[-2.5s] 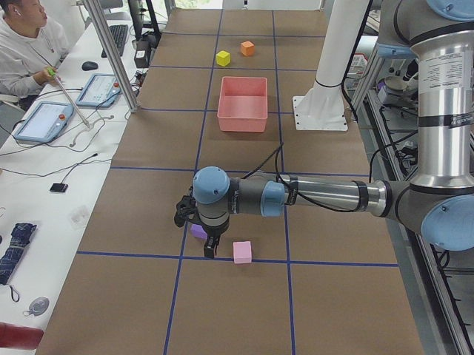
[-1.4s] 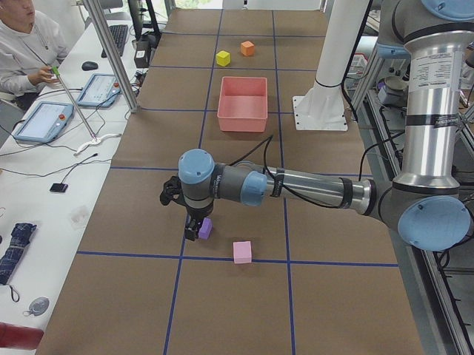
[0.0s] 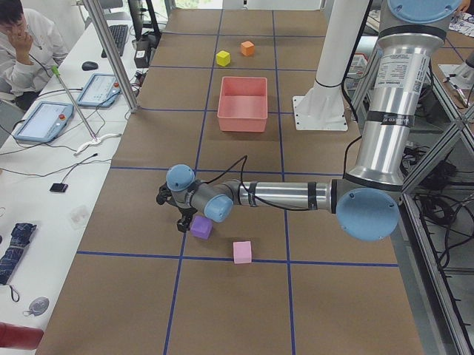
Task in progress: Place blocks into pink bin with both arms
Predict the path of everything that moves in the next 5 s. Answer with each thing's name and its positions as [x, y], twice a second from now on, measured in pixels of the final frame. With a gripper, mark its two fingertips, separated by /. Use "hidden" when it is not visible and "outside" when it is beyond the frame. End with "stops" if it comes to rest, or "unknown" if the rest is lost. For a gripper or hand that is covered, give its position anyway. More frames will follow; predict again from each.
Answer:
purple block: [201, 228] [201, 228] [201, 228] [201, 228] [199, 214] [197, 195] hidden hidden hidden hidden [252, 106]
robot's left gripper: [188, 229]/[199, 209] [192, 232]/[202, 213] [194, 235]/[203, 216] [194, 239]/[202, 222] [192, 222]/[199, 210] [197, 181]/[202, 169] [221, 127]/[222, 115] [244, 99]/[243, 88] [255, 96]/[254, 82] stops
robot's right gripper: [245, 5]/outside [246, 5]/outside [246, 5]/outside [246, 5]/outside [245, 5]/outside [244, 5]/outside [243, 5]/outside [236, 11]/[236, 5] [234, 24]/[233, 19] [230, 35]/[227, 29] [230, 47]/[222, 41]

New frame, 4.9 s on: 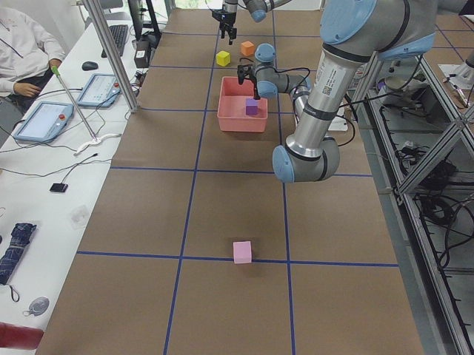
yellow block: [223, 58] [223, 58] [223, 58] [223, 58] [223, 55] [224, 53] [234, 59] [244, 65] [245, 75] [244, 85] [244, 92]
robot's left gripper: [255, 98]/[254, 82] [255, 98]/[254, 83] [255, 99]/[254, 83] [255, 100]/[254, 84] [254, 100]/[253, 84] [245, 115]/[248, 99] [231, 155]/[241, 140] [214, 190]/[229, 175] [205, 216]/[222, 201] [214, 247]/[229, 228] [238, 264]/[242, 240]
robot's right gripper: [230, 45]/[223, 39] [230, 52]/[221, 46] [228, 55]/[220, 49] [228, 60]/[219, 54] [225, 61]/[219, 57] [225, 55]/[222, 52] [235, 53]/[235, 50] [244, 69]/[245, 65] [245, 83]/[248, 77] [241, 81]/[244, 71] [232, 67]/[235, 58]

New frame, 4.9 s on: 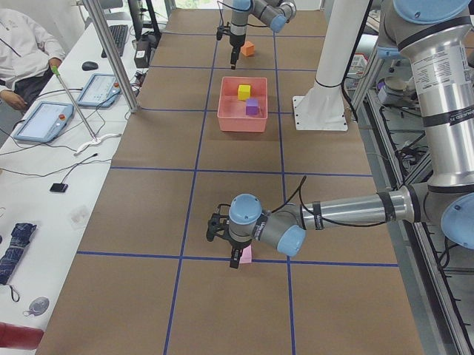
pink block: [242, 252] [242, 252] [242, 252] [242, 252] [242, 251] [241, 250] [240, 250] [233, 218] [223, 176] [227, 149] [234, 125]
robot's left gripper: [234, 262]/[240, 239] [242, 265]/[241, 241] [242, 264]/[241, 240] [241, 262]/[241, 239] [242, 263]/[242, 240] [240, 266]/[241, 244] [238, 261]/[239, 244] [229, 236]/[232, 223] [218, 184]/[220, 171] [225, 126]/[224, 115] [238, 102]/[236, 92]
robot's right gripper: [233, 70]/[236, 61] [232, 64]/[235, 55] [232, 64]/[235, 55] [232, 64]/[235, 55] [233, 64]/[235, 54] [233, 64]/[235, 54] [233, 63]/[235, 54] [231, 58]/[232, 49] [231, 50]/[230, 41] [234, 43]/[232, 35] [237, 34]/[233, 26]

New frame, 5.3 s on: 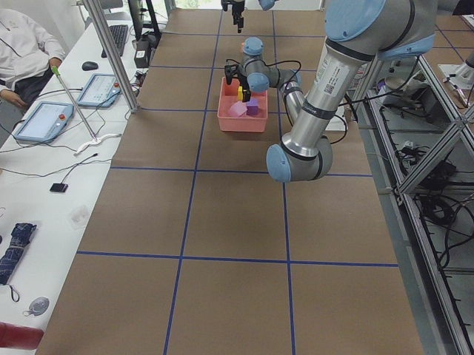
orange block: [247, 48] [247, 48] [247, 48] [247, 48] [244, 47] [242, 45] [239, 55] [236, 67] [233, 80] [231, 91] [229, 100]
robot's left gripper: [244, 102]/[242, 88] [246, 103]/[243, 88] [246, 103]/[243, 88] [246, 103]/[243, 88] [245, 103]/[243, 88] [242, 119]/[243, 103] [228, 147]/[236, 131] [210, 181]/[223, 166] [205, 200]/[220, 183] [205, 202]/[219, 184] [201, 215]/[213, 196]
robot's right gripper: [239, 33]/[235, 25] [241, 38]/[236, 31] [248, 44]/[243, 38] [251, 48]/[246, 42] [250, 52]/[246, 47] [244, 48]/[241, 45] [236, 46]/[235, 43] [235, 62]/[236, 58] [232, 81]/[235, 76] [229, 84]/[233, 76] [220, 63]/[223, 56]

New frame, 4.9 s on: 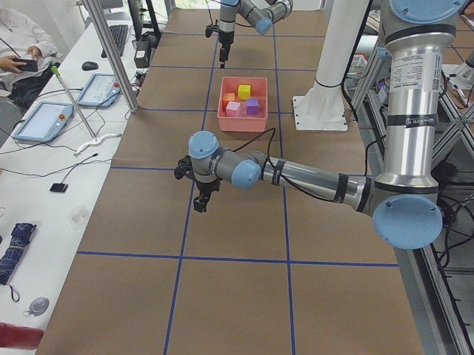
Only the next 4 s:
robot's left gripper: [204, 210]/[216, 191] [191, 227]/[202, 205] [195, 246]/[207, 222] [207, 256]/[216, 230] stops
robot's right gripper: [222, 68]/[225, 61] [215, 43]/[216, 37] [216, 24]/[216, 18] [227, 10]/[227, 4] [242, 4]/outside [250, 2]/outside stops

